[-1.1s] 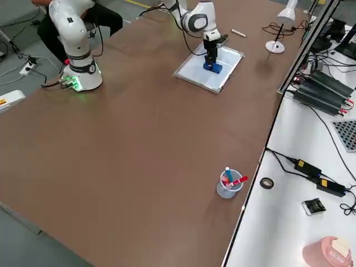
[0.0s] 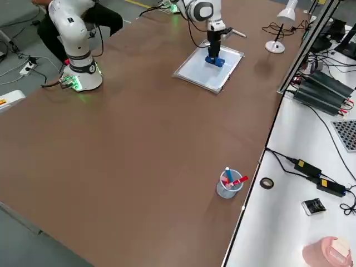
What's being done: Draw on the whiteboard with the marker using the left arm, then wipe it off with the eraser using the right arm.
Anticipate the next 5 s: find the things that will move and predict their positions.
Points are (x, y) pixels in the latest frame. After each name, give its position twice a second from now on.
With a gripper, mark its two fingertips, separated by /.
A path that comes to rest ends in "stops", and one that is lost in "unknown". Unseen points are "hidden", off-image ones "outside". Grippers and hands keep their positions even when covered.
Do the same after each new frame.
blue whiteboard eraser: (215, 61) (215, 52) (198, 73) (185, 93) (178, 110) (174, 122) (174, 124) stops
robot's right gripper: (214, 63)/(217, 60) (214, 54)/(216, 50) (196, 73)/(198, 69) (182, 98)/(185, 93) (175, 116)/(179, 110) (173, 125)/(177, 119) (173, 127)/(177, 121) stops

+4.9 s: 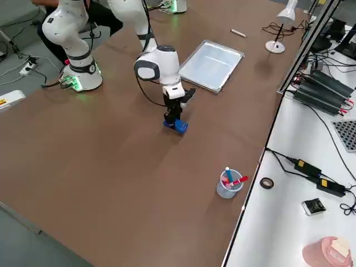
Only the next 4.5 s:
robot's right gripper: (174, 128)/(178, 122) (174, 129)/(178, 123) (173, 129)/(181, 119) (175, 127)/(184, 118) (192, 103)/(201, 95) (201, 74)/(208, 68) (192, 74)/(201, 65) (185, 52)/(197, 41) (182, 40)/(195, 29) (181, 44)/(194, 33)

